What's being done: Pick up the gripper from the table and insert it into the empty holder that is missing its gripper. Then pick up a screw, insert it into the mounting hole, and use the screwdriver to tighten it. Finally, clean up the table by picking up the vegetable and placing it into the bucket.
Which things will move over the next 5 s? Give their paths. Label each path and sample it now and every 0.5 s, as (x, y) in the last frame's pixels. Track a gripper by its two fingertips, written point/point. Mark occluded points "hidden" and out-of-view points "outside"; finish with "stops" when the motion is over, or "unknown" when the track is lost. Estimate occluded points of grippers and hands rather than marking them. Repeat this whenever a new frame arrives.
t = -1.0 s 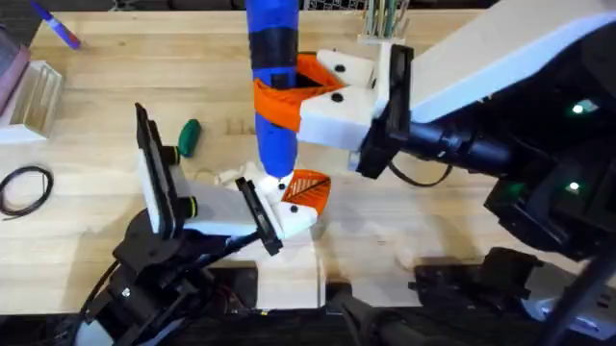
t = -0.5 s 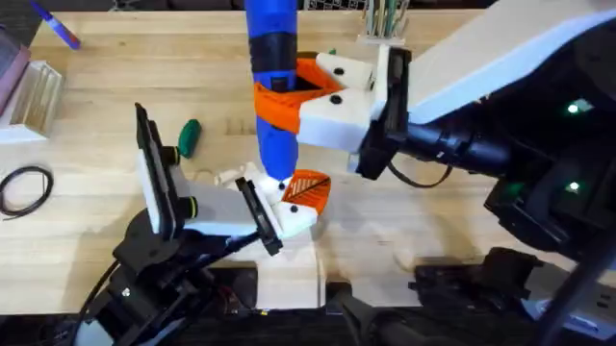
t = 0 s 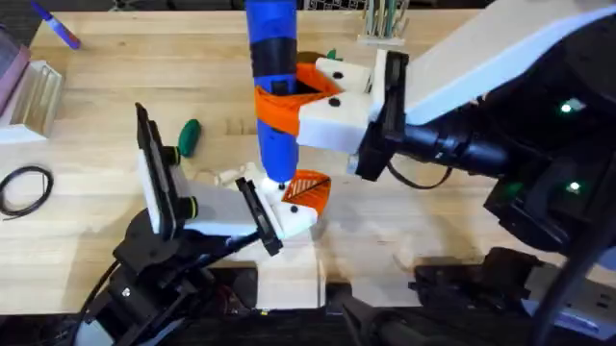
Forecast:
blue electric screwdriver: (274, 85) (283, 69) (328, 50) (400, 56) hidden hidden hidden (402, 107) stops
small black screw: (281, 184) (281, 182) (281, 182) (279, 179) (271, 165) (267, 157) hidden hidden hidden hidden hidden
robot's left gripper: (332, 182)/(332, 182) (332, 182)/(332, 182) (332, 182)/(332, 182) (332, 182)/(332, 182) (332, 182)/(332, 182) (316, 155)/(348, 203) (241, 129)/(294, 142) (208, 105)/(265, 108) (152, 121)/(201, 112) (179, 141)/(199, 138) (215, 112)/(215, 112)
robot's right gripper: (263, 85)/(263, 85) (274, 35)/(274, 35) (327, 46)/(327, 46) (404, 90)/(404, 90) (399, 130)/(409, 93) (407, 143)/(433, 108) (413, 114)/(453, 78) (399, 117)/(437, 82) stops

